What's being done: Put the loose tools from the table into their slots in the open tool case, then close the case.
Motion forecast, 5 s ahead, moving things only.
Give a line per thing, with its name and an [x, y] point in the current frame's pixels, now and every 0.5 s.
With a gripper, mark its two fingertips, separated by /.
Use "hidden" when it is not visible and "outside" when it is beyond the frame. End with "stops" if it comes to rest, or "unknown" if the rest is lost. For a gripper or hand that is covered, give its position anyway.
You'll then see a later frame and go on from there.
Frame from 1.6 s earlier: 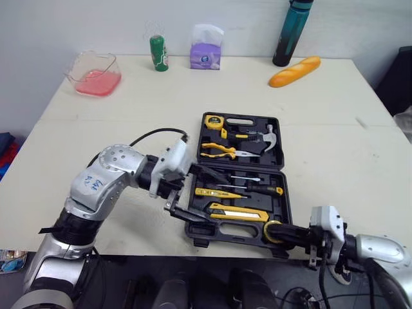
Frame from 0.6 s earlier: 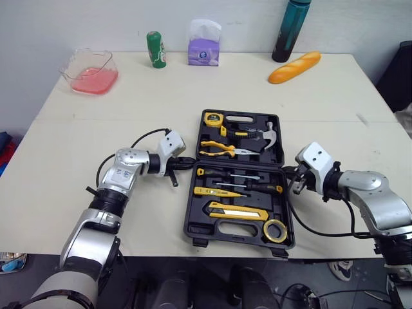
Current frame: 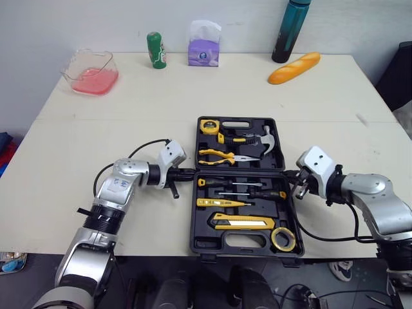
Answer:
black tool case: [243, 189] [243, 189] [243, 189] [244, 189] [246, 171] [243, 147] [237, 161] [231, 176] [230, 181] [233, 179] [240, 180]
yellow tape roll: [283, 239] [283, 239] [283, 239] [284, 239] [284, 226] [274, 206] [263, 205] hidden hidden hidden hidden
left gripper: [196, 176]/[198, 171] [199, 169]/[200, 165] [201, 162]/[202, 158] [203, 157]/[203, 153] [203, 146]/[203, 143] [198, 132]/[196, 127] [176, 144]/[170, 135] [141, 163]/[130, 150] [156, 152]/[149, 144] [189, 137]/[188, 134] [193, 152]/[192, 148]
right gripper: [281, 176]/[282, 172] [277, 169]/[278, 165] [273, 163]/[274, 159] [274, 158]/[275, 154] [280, 146]/[280, 142] [282, 135]/[284, 130] [286, 167]/[294, 154] [301, 220]/[309, 192] [289, 238]/[294, 219] [271, 231]/[271, 227] [281, 220]/[282, 216]

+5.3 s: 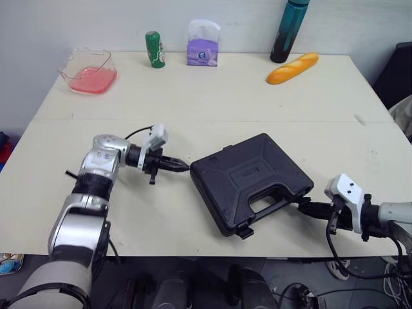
black tool case: [250, 183] [249, 183] [247, 183] [248, 192] [248, 192] [248, 193] [241, 193] [241, 193] [246, 194] [249, 195] [246, 192]
left gripper: [190, 169]/[189, 165] [195, 177]/[194, 173] [198, 162]/[198, 158] [224, 177]/[222, 174] [270, 161]/[268, 157] [285, 171]/[284, 168] [286, 175]/[286, 171] [279, 191]/[279, 188] [267, 217]/[268, 214] [260, 231]/[261, 228] [255, 220]/[258, 212]
right gripper: [297, 209]/[299, 205] [301, 202]/[302, 199] [294, 198]/[295, 195] [300, 187]/[302, 183] [310, 186]/[312, 183] [302, 185]/[303, 181] [293, 180]/[294, 176] [291, 195]/[292, 192] [291, 225]/[292, 222] [287, 240]/[288, 236] [290, 224]/[293, 217]

